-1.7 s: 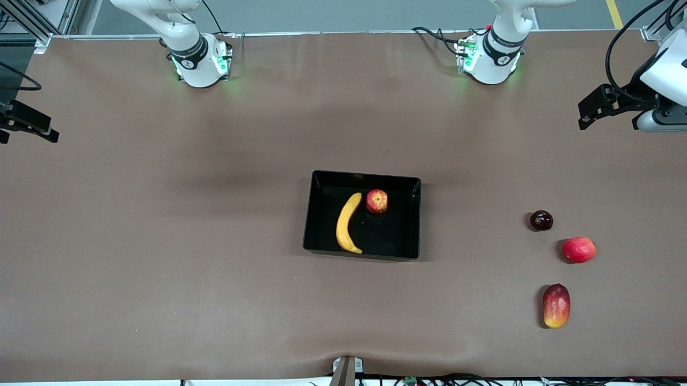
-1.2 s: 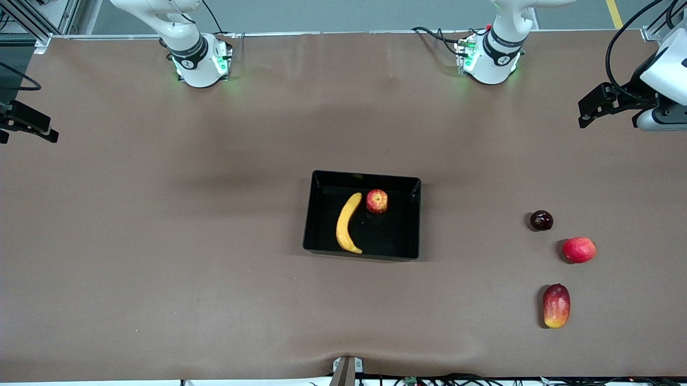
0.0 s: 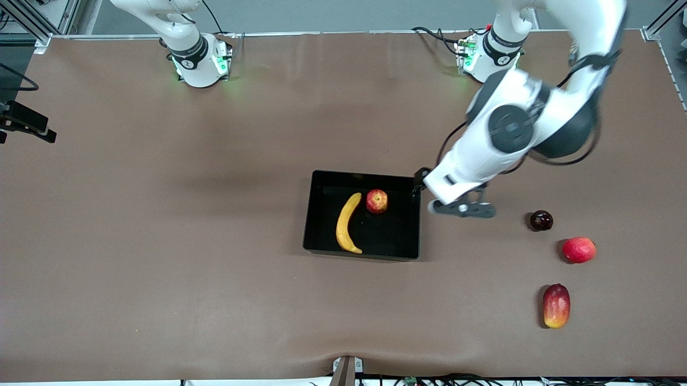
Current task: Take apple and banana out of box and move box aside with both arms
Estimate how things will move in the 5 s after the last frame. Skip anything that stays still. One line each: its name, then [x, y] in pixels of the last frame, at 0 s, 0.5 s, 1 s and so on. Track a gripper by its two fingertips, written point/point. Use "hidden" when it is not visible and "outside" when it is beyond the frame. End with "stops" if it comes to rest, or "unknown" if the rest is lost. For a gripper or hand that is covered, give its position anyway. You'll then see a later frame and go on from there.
red-yellow apple: [377, 200] hidden hidden hidden hidden hidden [492, 228] [520, 239] [511, 243] stops
robot's left gripper: [424, 186]/[460, 190] [383, 207]/[415, 207] [366, 208]/[395, 207] [360, 201]/[388, 201] [362, 200]/[382, 201] [395, 215]/[418, 215] [497, 223]/[522, 227] [509, 236]/[531, 238] [499, 241]/[520, 243] [500, 247]/[531, 247] [455, 230]/[488, 228]
robot's right gripper: [6, 138]/[53, 138] [5, 138]/[52, 138] [5, 138]/[52, 138] [2, 137]/[49, 138] [2, 138]/[49, 138] [0, 142]/[47, 142] [0, 142]/[47, 143] [13, 152]/[58, 152] stops

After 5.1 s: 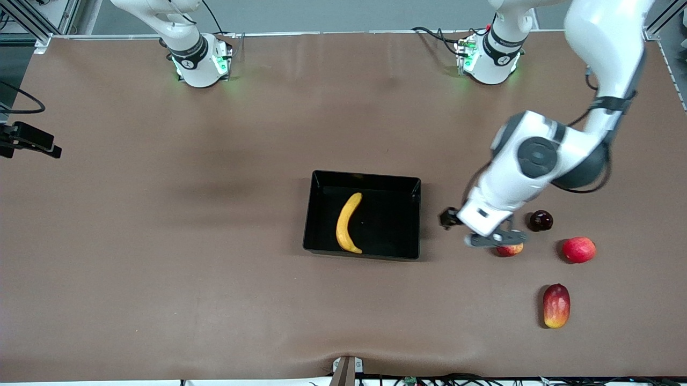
yellow banana: [347, 223] [347, 223] [347, 223] [347, 223] [347, 223] [347, 223] [347, 223] [345, 223] [348, 225] [383, 235] [453, 255]
robot's left gripper: [446, 227]/[479, 225] [376, 204]/[408, 204] [347, 217]/[378, 217] [338, 224]/[367, 226] [337, 222]/[366, 224] [333, 221]/[362, 224] [326, 218]/[354, 222] [324, 217]/[351, 221] [333, 225]/[344, 227] [356, 223]/[368, 225] [445, 243]/[458, 246]
robot's right gripper: [13, 153]/[58, 153] [15, 154]/[59, 154] [18, 159]/[61, 159] [35, 169]/[75, 170] [59, 184]/[96, 183] [117, 190]/[148, 192] [154, 193]/[186, 195] [151, 193]/[183, 196] [154, 192]/[185, 195] [167, 196]/[196, 200] [245, 210]/[274, 216]

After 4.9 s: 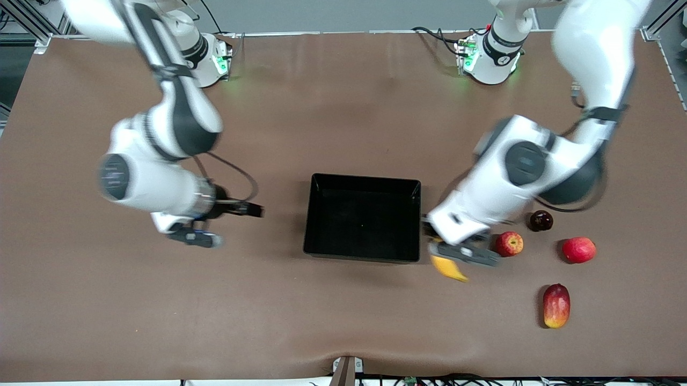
yellow banana: [445, 253] [489, 266] [532, 280] stops
black box: [363, 218] [363, 218] [363, 218] [352, 229] [327, 241] [243, 233] [157, 210] [142, 206] [148, 207] stops
robot's left gripper: [428, 239]/[441, 242] [507, 252]/[520, 258] [533, 262]/[543, 270] [522, 273]/[532, 281] [515, 271]/[531, 282] [536, 262]/[569, 275] [569, 230]/[610, 236] [572, 198]/[617, 199] [597, 177]/[648, 173] [594, 156]/[643, 151] [588, 133]/[637, 129]
robot's right gripper: [230, 207]/[259, 213] [286, 220]/[314, 224] [300, 220]/[315, 222] [305, 224]/[307, 224] [272, 231]/[273, 232] [182, 230]/[184, 230] [84, 203]/[86, 203] [89, 215]/[91, 215] [95, 213]/[100, 212] [35, 234]/[63, 226] [1, 273]/[46, 254]

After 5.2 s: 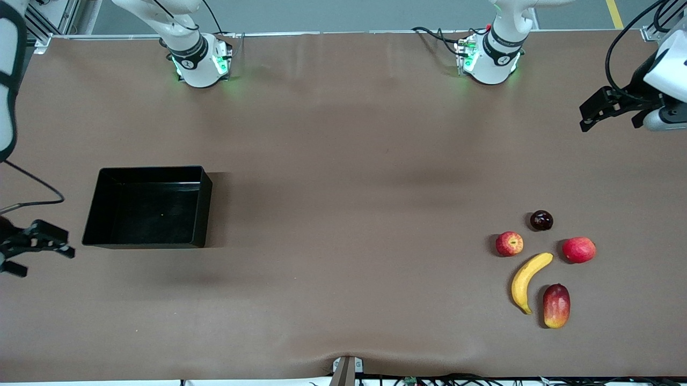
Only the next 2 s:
robot's left gripper: [583, 129]/[630, 126] [572, 126]/[617, 120] stops
robot's right gripper: [27, 271]/[71, 254] [26, 178]/[69, 170] [10, 148]/[56, 145] outside/[36, 142] [6, 132]/[54, 131]

